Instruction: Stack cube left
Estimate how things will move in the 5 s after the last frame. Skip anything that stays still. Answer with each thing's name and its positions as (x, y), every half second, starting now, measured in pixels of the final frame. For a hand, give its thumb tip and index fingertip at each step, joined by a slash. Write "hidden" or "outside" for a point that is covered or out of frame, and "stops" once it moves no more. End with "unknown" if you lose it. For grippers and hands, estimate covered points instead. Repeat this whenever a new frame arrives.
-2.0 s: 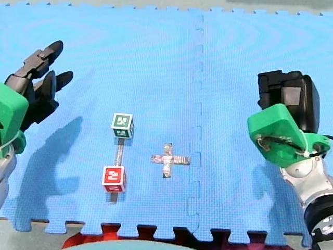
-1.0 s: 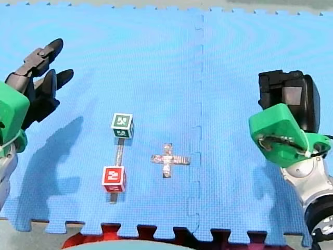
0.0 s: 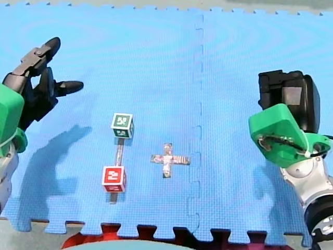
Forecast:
left robot hand: (49, 68)/(58, 39) (41, 66)/(62, 41) (66, 79)/(63, 44) (78, 93)/(60, 45) (66, 111)/(69, 62) (58, 124)/(78, 79) (74, 126)/(89, 85) (90, 137)/(105, 103) (97, 145)/(115, 111) (100, 152)/(120, 116) (97, 167)/(123, 133)

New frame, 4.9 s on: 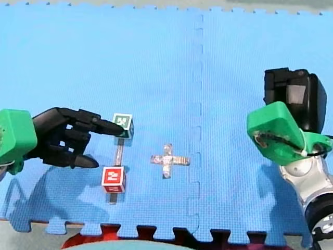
left robot hand: (98, 165)/(124, 131) (91, 173)/(118, 140) (91, 175)/(118, 135) (94, 178)/(121, 134) (99, 181)/(125, 143) (105, 193)/(130, 160) (106, 197)/(132, 164) (100, 203)/(132, 152) (105, 199)/(133, 150) (113, 191)/(134, 153) (113, 192)/(132, 161)

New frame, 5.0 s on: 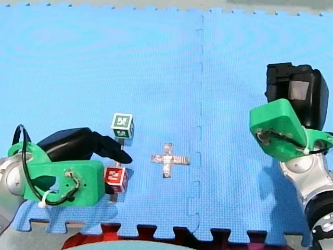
red cube with white markers: (116, 180) (117, 179) (119, 173) (117, 169) (121, 160) (123, 142) (137, 122) (150, 114) (154, 119) (158, 121) (161, 125)
left robot hand: (113, 192)/(132, 161) (114, 195)/(131, 167) (117, 187)/(130, 163) (119, 182)/(128, 157) (121, 176)/(133, 147) (122, 158)/(136, 130) (135, 138)/(149, 110) (148, 130)/(161, 102) (153, 133)/(165, 106) (158, 136)/(169, 108) (160, 141)/(172, 113)
right robot hand: (266, 94)/(273, 88) (268, 93)/(275, 86) (269, 92)/(276, 86) (269, 93)/(275, 86) (267, 93)/(273, 87) (265, 96)/(271, 90) (262, 98)/(269, 92) (260, 99)/(266, 93) (259, 98)/(265, 91) (256, 97)/(263, 91) (254, 95)/(261, 89)

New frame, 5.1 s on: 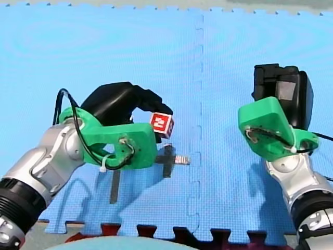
red cube with white markers: (161, 126) (166, 141) (166, 148) (165, 151) (164, 150) (163, 147) (162, 147) (165, 155) (164, 156) (161, 153) (160, 152)
left robot hand: (161, 142)/(173, 114) (164, 156)/(178, 130) (162, 163)/(178, 138) (161, 166)/(177, 141) (162, 165)/(176, 139) (162, 162)/(175, 136) (162, 162)/(174, 135) (160, 169)/(176, 145) (159, 170)/(176, 147) (162, 168)/(181, 132) (165, 168)/(182, 123)
right robot hand: (253, 95)/(260, 89) (252, 94)/(259, 88) (251, 93)/(257, 87) (248, 93)/(255, 87) (245, 93)/(251, 86) (242, 92)/(249, 85) stops

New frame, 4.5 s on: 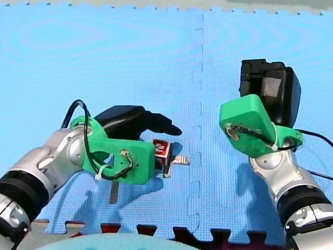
left robot hand: (162, 168)/(181, 133) (165, 168)/(182, 124) (168, 169)/(182, 115) (153, 160)/(173, 105) (143, 152)/(168, 93) (126, 137)/(150, 71) (122, 132)/(136, 72) (116, 131)/(127, 81) (106, 122)/(115, 73) (100, 122)/(110, 73) (95, 125)/(109, 77)
right robot hand: (240, 90)/(247, 84) (240, 90)/(247, 84) (240, 90)/(247, 84) (241, 90)/(247, 84) (240, 91)/(246, 85) (241, 94)/(247, 87) (240, 96)/(246, 90) (241, 97)/(247, 91) (247, 95)/(253, 89) (249, 95)/(255, 89) (250, 95)/(256, 88)

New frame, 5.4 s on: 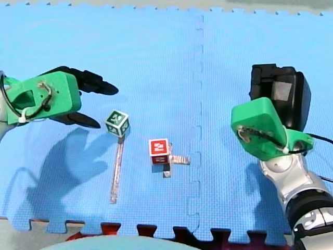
green cube with white markers: (118, 123) (118, 123) (118, 123) (118, 123) (118, 123) (118, 123) (118, 123) (118, 120) (119, 115) stops
left robot hand: (100, 127)/(118, 91) (113, 129)/(131, 97) (116, 132)/(134, 98) (112, 133)/(130, 94) (108, 132)/(125, 89) (108, 133)/(125, 97) (111, 140)/(128, 108) (110, 141)/(127, 105) (108, 141)/(124, 100) (110, 142)/(125, 101) (112, 141)/(127, 102)

